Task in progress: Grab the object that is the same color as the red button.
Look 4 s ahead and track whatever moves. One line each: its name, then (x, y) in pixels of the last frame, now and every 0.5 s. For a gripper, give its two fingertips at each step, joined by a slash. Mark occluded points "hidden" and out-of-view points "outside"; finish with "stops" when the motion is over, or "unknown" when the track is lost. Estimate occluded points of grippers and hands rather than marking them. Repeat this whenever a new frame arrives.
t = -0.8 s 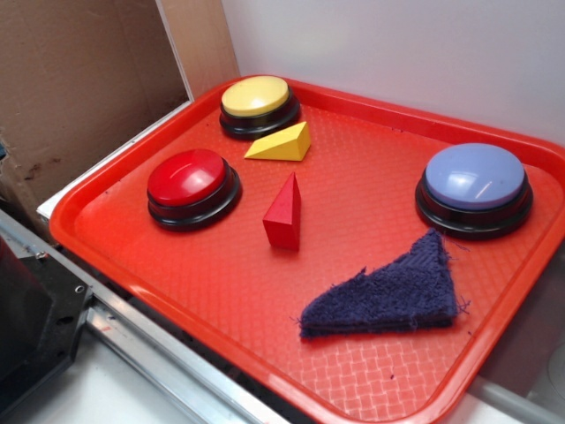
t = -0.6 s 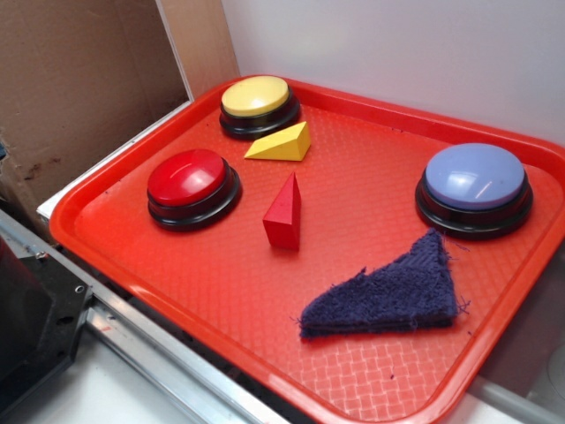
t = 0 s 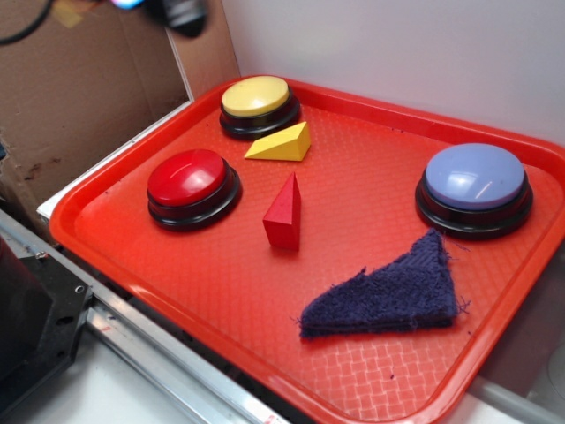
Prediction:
red wedge block: (284, 215) (284, 215) (284, 215) (284, 215) (284, 215) (284, 215) (285, 215) (296, 212) (306, 209)
robot's right gripper: (155, 18)/(200, 39) (253, 102)/(309, 162) (242, 129)/(293, 201) (187, 126)/(246, 183) (180, 118)/(241, 140) (267, 158)/(327, 188) (246, 215)/(302, 246) (242, 223)/(286, 246) (252, 233)/(283, 252)

